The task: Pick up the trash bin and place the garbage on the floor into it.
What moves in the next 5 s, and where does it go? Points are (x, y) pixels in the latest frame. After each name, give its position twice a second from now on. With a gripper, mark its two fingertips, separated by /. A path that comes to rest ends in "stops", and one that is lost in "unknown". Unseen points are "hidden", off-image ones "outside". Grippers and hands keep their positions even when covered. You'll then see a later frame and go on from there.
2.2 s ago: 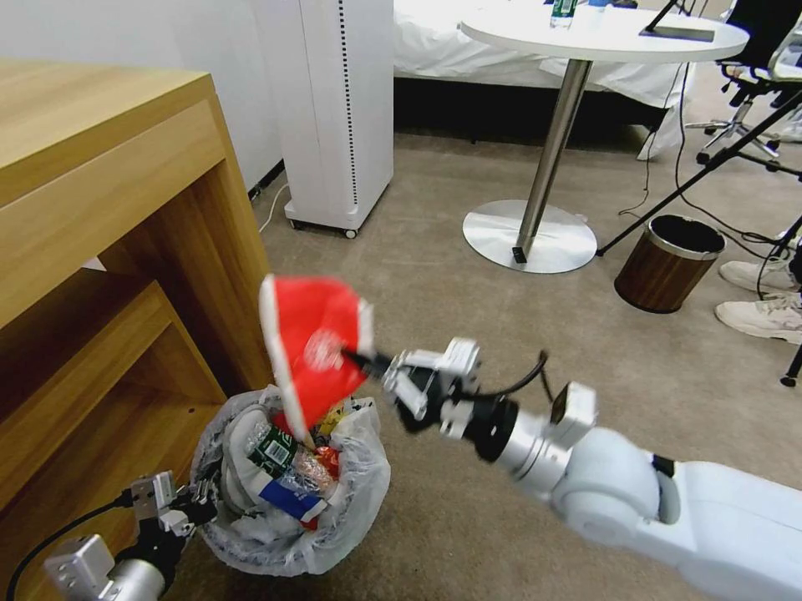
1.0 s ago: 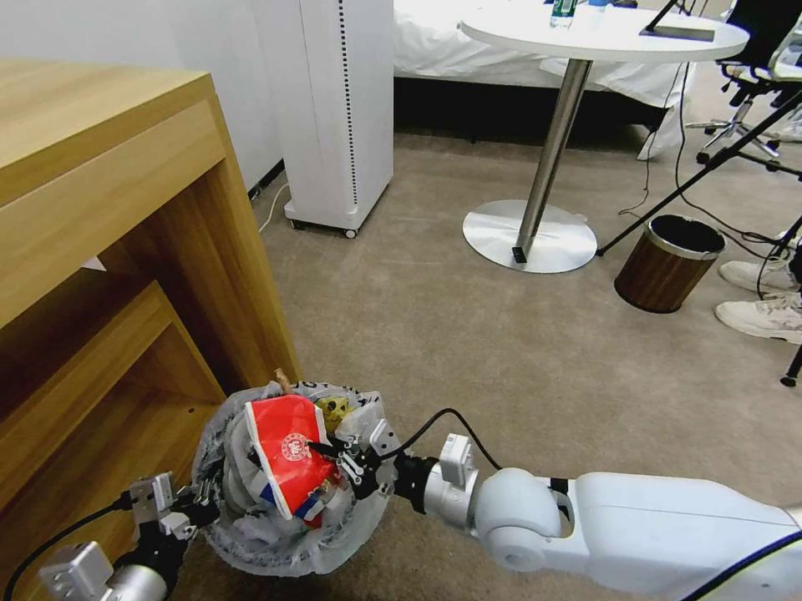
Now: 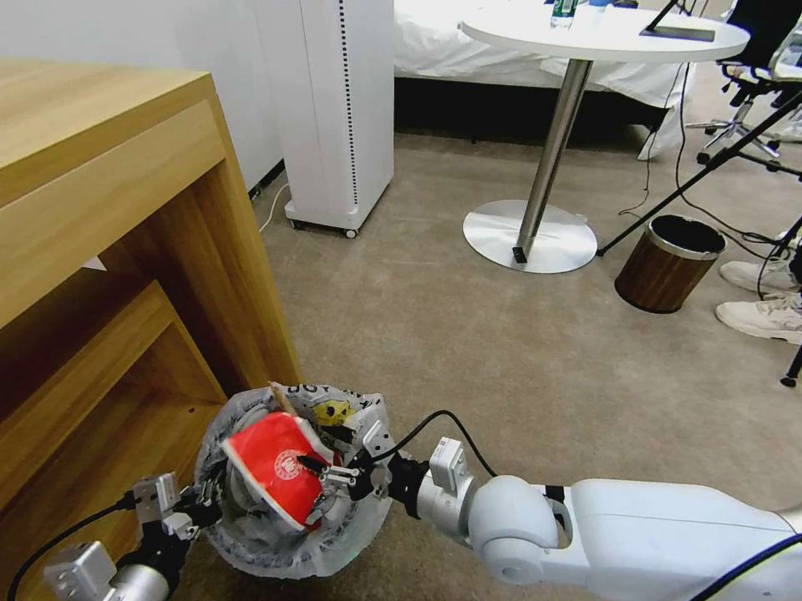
flattened red paper cup: (278, 465) (279, 472) (291, 461) (308, 456) (314, 457) (314, 459) (316, 462) (321, 465) (320, 470) (315, 477) (312, 481)
trash bin with white liner: (293, 486) (293, 489) (293, 491) (295, 494) (298, 496) (300, 497) stops
robot's right gripper: (329, 427)/(301, 458) (340, 416)/(294, 466) (352, 408)/(306, 457) (370, 398)/(325, 444) (386, 410)/(341, 452) (379, 400)/(332, 439) (365, 403)/(318, 445) (374, 407)/(328, 447) (373, 410)/(327, 449) (360, 412)/(314, 453) (346, 417)/(304, 465)

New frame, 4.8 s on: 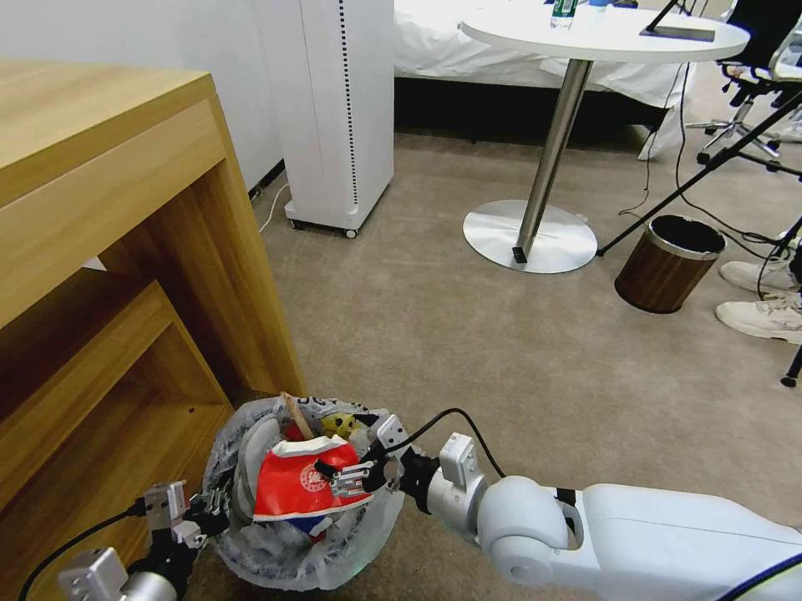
flattened red paper cup: (311, 480) (313, 482) (320, 475) (327, 468) (321, 461) (311, 475) (294, 481) (302, 488) (309, 490) (323, 499) (332, 508)
trash bin with white liner: (305, 496) (305, 498) (308, 499) (311, 501) (313, 502) (312, 503) (310, 504) (310, 506) (311, 510) stops
robot's left gripper: (233, 469)/(234, 469) (233, 472)/(234, 472) (237, 474)/(237, 474) (243, 475)/(243, 475) (245, 475)/(245, 475) (245, 475)/(245, 475) (242, 478)/(242, 478) (243, 479)/(243, 479) (242, 486)/(242, 486) stops
robot's right gripper: (354, 417)/(309, 460) (356, 414)/(315, 462) (369, 420)/(330, 469) (366, 401)/(330, 450) (360, 393)/(321, 440) (362, 422)/(313, 455) (352, 440)/(295, 464) (359, 447)/(302, 475) (367, 445)/(311, 471) (377, 464)/(318, 486) (373, 450)/(315, 473)

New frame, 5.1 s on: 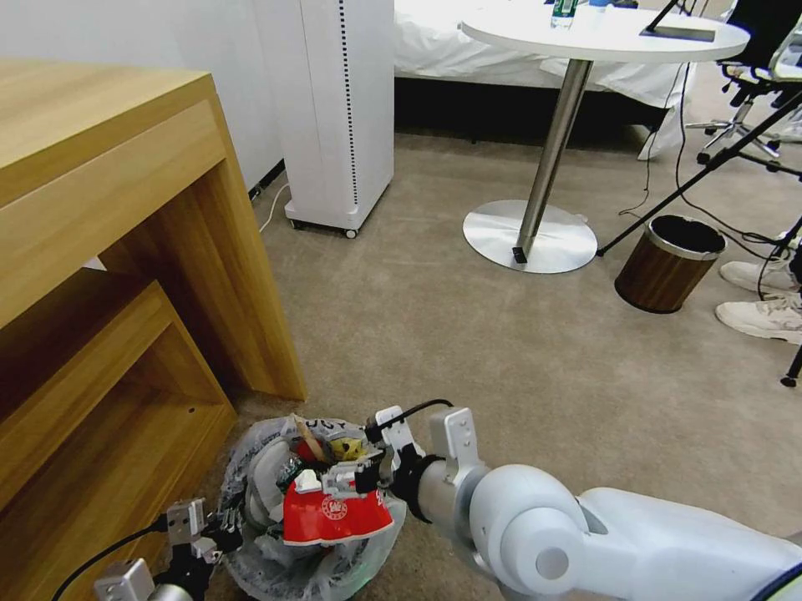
flattened red paper cup: (333, 510) (325, 499) (312, 488) (310, 476) (315, 460) (323, 454) (330, 450) (340, 448) (353, 445) stops
trash bin with white liner: (313, 515) (304, 510) (293, 507) (292, 504) (298, 492) (309, 488) (318, 485) (325, 483) (333, 483) stops
robot's left gripper: (245, 490)/(245, 490) (241, 484)/(241, 483) (227, 486)/(227, 486) (231, 485)/(232, 485) (243, 471)/(243, 471) (258, 471)/(258, 471) (264, 475)/(264, 474) (266, 478)/(272, 475) (250, 486)/(279, 469) (230, 488)/(274, 461) (213, 457)/(263, 436)
robot's right gripper: (372, 441)/(313, 463) (379, 402)/(320, 420) (413, 360)/(355, 369) (460, 329)/(404, 329) (487, 309)/(432, 304) (500, 297)/(446, 292) (504, 288)/(449, 283) (510, 286)/(455, 283) (512, 287)/(456, 285) (512, 287)/(456, 285) (528, 264)/(472, 262)

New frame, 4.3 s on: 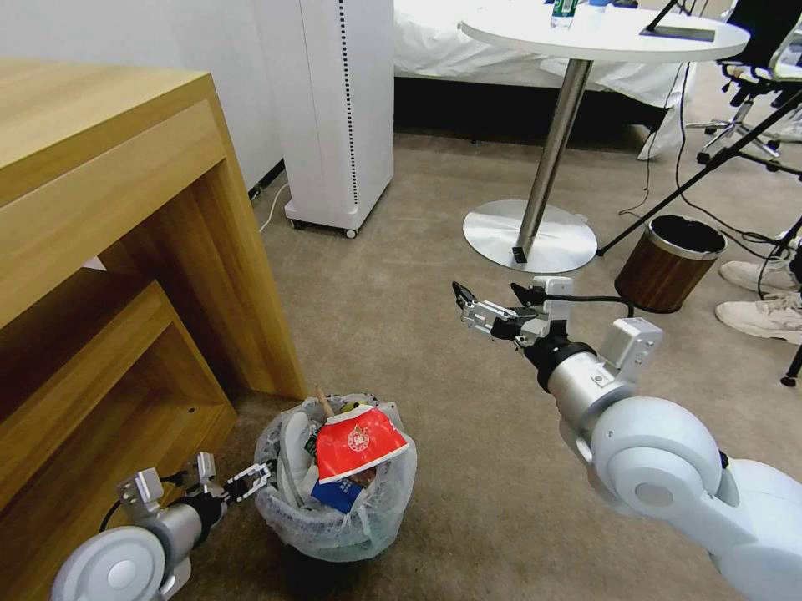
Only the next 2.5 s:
robot's left gripper: (233, 489)/(277, 463) (224, 474)/(271, 451) (201, 429)/(257, 420) (206, 406)/(265, 405) (204, 403)/(265, 406) unknown
robot's right gripper: (513, 285)/(456, 284) (517, 277)/(461, 275) (569, 240)/(513, 233) (638, 235)/(580, 226) (699, 246)/(624, 245) unknown

